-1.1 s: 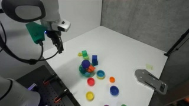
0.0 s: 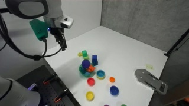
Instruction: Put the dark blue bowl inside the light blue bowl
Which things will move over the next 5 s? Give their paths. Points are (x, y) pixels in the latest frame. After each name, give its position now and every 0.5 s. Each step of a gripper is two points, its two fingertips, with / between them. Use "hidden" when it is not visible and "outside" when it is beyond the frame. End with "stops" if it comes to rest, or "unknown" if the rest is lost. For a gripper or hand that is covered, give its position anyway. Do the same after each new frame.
gripper: (63, 51)/(58, 42) (72, 51)/(68, 42) (84, 57)/(80, 47) (97, 68)/(93, 58) (103, 73)/(99, 62) (105, 74)/(101, 63) (111, 81)/(107, 69) (115, 92)/(112, 79) (118, 99)/(116, 87) (120, 99)/(117, 87) (118, 100)/(116, 89)

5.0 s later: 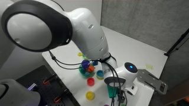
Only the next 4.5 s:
gripper: (118, 100)/(116, 89) (116, 100)/(114, 91) (115, 96)/(114, 94) (114, 90)/(114, 88) (109, 81)/(109, 80) (104, 76)/(104, 75) (101, 75)/(101, 73) (102, 76)/(100, 70) (103, 69)/(100, 61) (99, 62)/(95, 55)

